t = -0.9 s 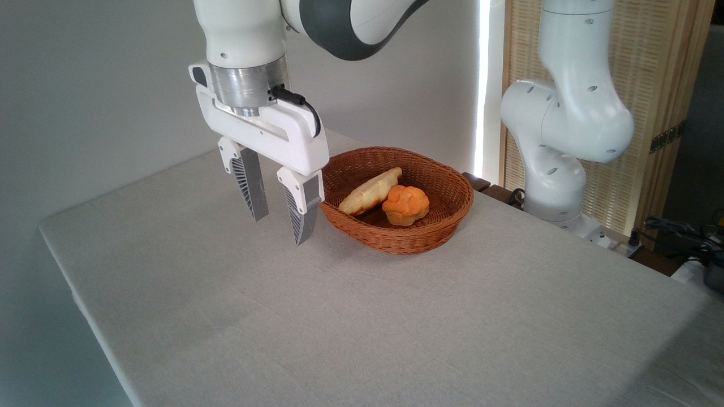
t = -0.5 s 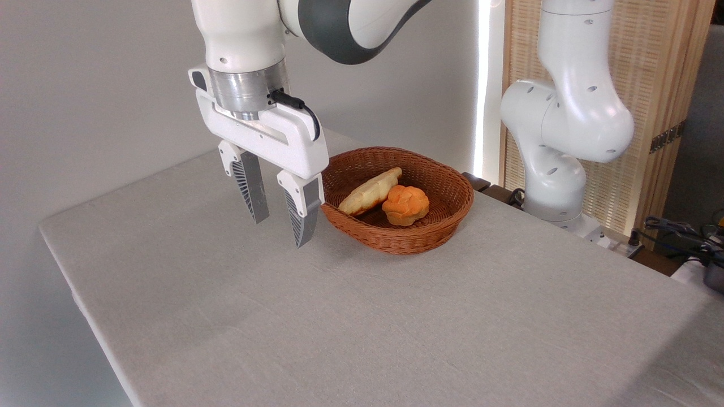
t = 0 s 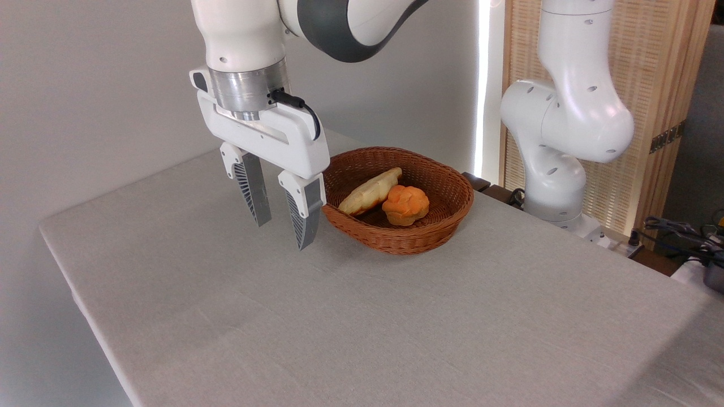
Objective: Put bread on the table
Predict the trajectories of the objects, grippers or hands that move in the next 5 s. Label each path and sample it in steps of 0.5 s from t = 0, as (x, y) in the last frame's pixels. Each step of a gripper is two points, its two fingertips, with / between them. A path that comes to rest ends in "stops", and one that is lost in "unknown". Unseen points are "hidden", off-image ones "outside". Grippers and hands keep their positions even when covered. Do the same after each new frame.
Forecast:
long pale bread roll: (371, 191) (371, 191) (371, 191) (371, 191) (371, 191) (371, 191) (371, 191) (368, 188) (362, 182) (355, 175) (338, 177)
robot gripper: (259, 226)/(301, 251) (258, 232)/(301, 256) (257, 231)/(300, 255) (263, 216)/(305, 239) (300, 186)/(334, 207) (341, 178)/(366, 198) (348, 190)/(367, 211) (347, 196)/(362, 215) (342, 189)/(355, 206) (336, 182)/(347, 196) (319, 182)/(331, 196)

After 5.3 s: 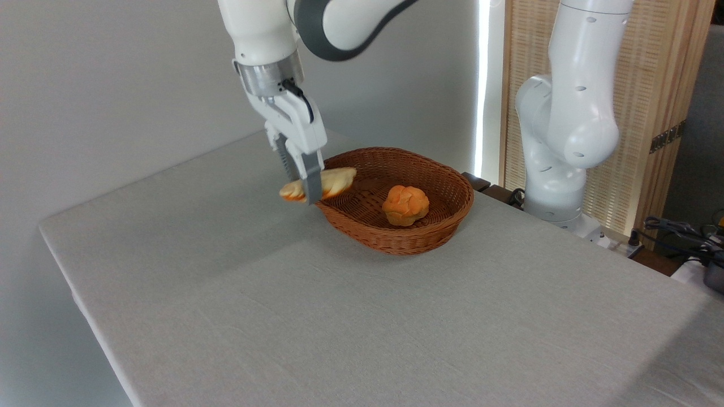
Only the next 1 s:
long pale bread roll: (318, 185) (275, 218) (273, 241)
robot gripper: (299, 190)/(313, 205) (253, 222)/(267, 237) (249, 245)/(264, 261)

